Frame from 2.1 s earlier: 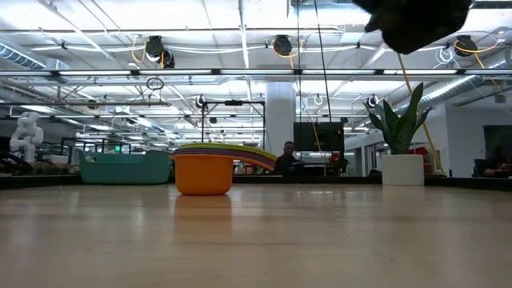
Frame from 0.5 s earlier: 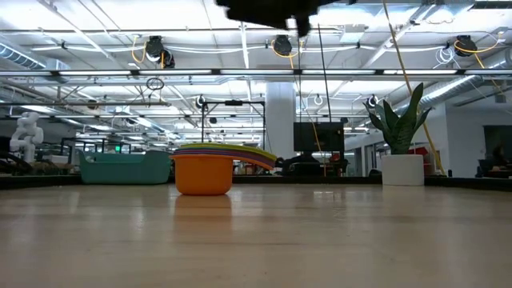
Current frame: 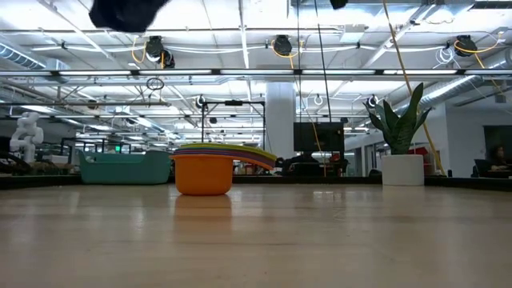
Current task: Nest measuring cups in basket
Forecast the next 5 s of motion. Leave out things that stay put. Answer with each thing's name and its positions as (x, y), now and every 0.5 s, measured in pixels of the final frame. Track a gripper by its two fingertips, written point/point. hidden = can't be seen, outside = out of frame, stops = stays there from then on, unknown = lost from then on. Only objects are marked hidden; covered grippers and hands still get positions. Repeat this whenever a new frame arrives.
dark blue measuring spoon: (130, 8) (150, 40) (147, 44) (153, 50) (157, 53) (195, 55) (235, 65) (222, 87) (222, 113) (219, 113) (222, 119)
robot's left gripper: outside (156, 29)/(155, 27) (153, 33)/(152, 31) (161, 38)/(159, 36) (166, 42)/(164, 39) (202, 19)/(199, 3) outside stops
robot's right gripper: outside outside/(264, 2) outside/(228, 31) (208, 2)/(206, 27) (210, 22)/(210, 23) (241, 26)/(241, 27) (272, 48)/(272, 48) (250, 81)/(250, 81) (250, 108)/(250, 108) (249, 101)/(249, 101) (250, 107)/(250, 108)

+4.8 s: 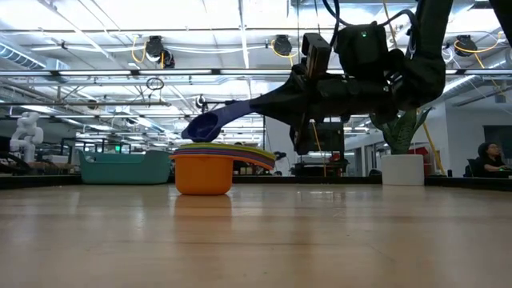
dark blue measuring spoon: (222, 119) (222, 119) (223, 123) (225, 127) (225, 134) (223, 144) stops
robot's right gripper: (250, 108)/(250, 108) (250, 108)/(250, 108) (250, 113)/(250, 113) (250, 110)/(250, 116) (251, 121)/(254, 136) (251, 105)/(256, 122) (232, 113)/(246, 113) (237, 149)/(253, 133) (241, 158)/(255, 145) (243, 167)/(249, 156) (250, 172)/(250, 165)

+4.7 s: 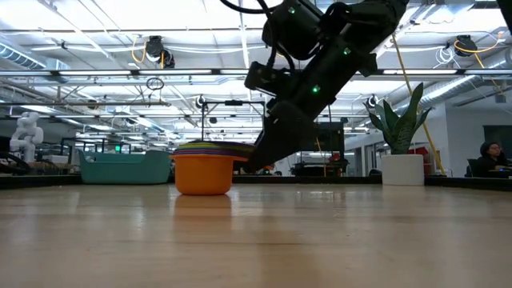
robot's left gripper: outside outside outside outside (207, 11)/outside (213, 21)/(216, 8) (241, 58)/(246, 49) (257, 112)/(259, 111) (258, 149)/(259, 155) (255, 160)/(254, 162) (256, 166)/(256, 170)
robot's right gripper: (249, 172)/(251, 161) (250, 171)/(250, 165) (248, 161)/(248, 158) (248, 162)/(247, 159) (250, 147)/(249, 146) (307, 130)/(302, 133) (337, 122)/(329, 129) (357, 142)/(344, 145) (363, 145)/(348, 147) stops

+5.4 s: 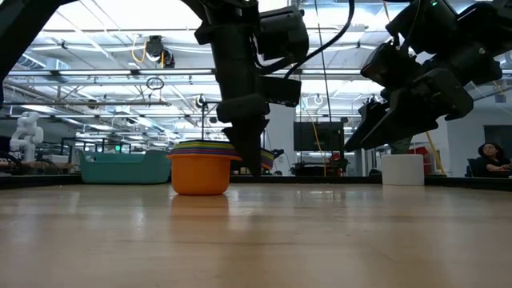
dark blue measuring spoon: (218, 146) (213, 144) (197, 131) (185, 86) (169, 71) (155, 85) (136, 116) (129, 135) (128, 143) (128, 147) (127, 149)
stack of colorful measuring cups: (210, 166) (206, 164) (190, 147) (179, 100) (165, 84) (151, 96) (133, 127) (126, 146) (124, 154) (125, 158) (123, 161)
robot's left gripper: (257, 169)/(256, 174) (255, 178)/(253, 181) (237, 171)/(232, 174) (222, 110)/(217, 112) (199, 90)/(196, 92) (182, 104)/(180, 105) (166, 135)/(162, 137) (157, 153)/(152, 155) (156, 159)/(152, 162) (154, 164)/(151, 166) (156, 164)/(153, 166)

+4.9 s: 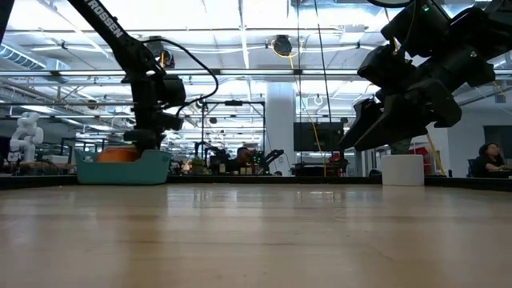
robot's left gripper: (156, 164)/(152, 166) (157, 163)/(155, 166) (160, 132)/(160, 137) (154, 80)/(156, 79) (144, 55)/(144, 54) (140, 45)/(139, 45) (147, 63)/(147, 63) (159, 69)/(158, 69) (158, 70)/(157, 70) (155, 73)/(155, 73) (139, 33)/(139, 32)
robot's right gripper: (356, 146)/(342, 145) (356, 146)/(342, 145) (356, 146)/(342, 145) (344, 131)/(332, 131) (333, 92)/(329, 94) (369, 83)/(368, 84) (405, 91)/(405, 91) (422, 60)/(422, 60) (426, 47)/(426, 47) (423, 52)/(423, 52) (420, 63)/(420, 63)

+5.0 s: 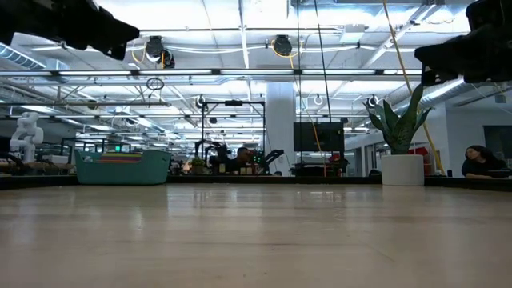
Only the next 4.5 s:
robot's left gripper: (139, 33)/(139, 32) (136, 30)/(136, 30) (137, 28)/(136, 27) (137, 43)/(136, 42) (132, 50)/(132, 50) (130, 54)/(130, 54) (121, 59)/(121, 59) (118, 59)/(118, 59) (113, 62)/(113, 62) (118, 67)/(117, 67)
robot's right gripper: (420, 63)/(420, 63) (409, 56)/(409, 56) (409, 68)/(409, 68) stops

